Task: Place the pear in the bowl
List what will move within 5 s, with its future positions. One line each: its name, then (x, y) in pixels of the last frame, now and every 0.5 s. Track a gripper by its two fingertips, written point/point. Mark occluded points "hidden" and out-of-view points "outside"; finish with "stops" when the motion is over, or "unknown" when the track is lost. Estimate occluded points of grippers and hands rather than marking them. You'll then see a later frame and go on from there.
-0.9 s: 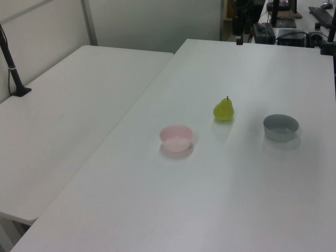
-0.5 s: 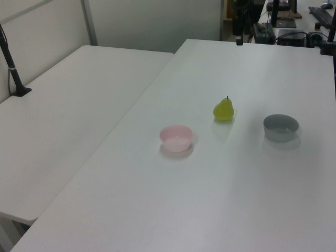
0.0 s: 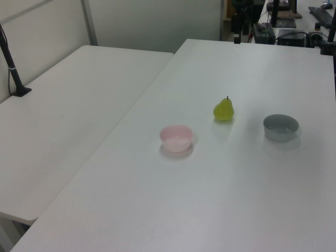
green pear: (224, 110) (224, 110) (224, 110) (224, 110) (224, 109) (223, 108) (226, 77) (219, 75) (196, 94) (183, 112) (177, 126)
gripper: (246, 36)/(238, 44) (237, 51)/(232, 60) (232, 72)/(228, 84) (228, 95)/(226, 108) (228, 103)/(227, 116) (228, 106)/(227, 116) (231, 76)/(229, 86) (227, 72)/(224, 82) (197, 94)/(192, 104) (185, 103)/(179, 113) (184, 126)/(178, 137)

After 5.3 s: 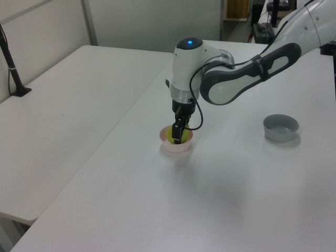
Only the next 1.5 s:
gripper: (183, 132)/(178, 143) (183, 127)/(175, 142) (180, 114)/(172, 129) (212, 74)/(204, 88)

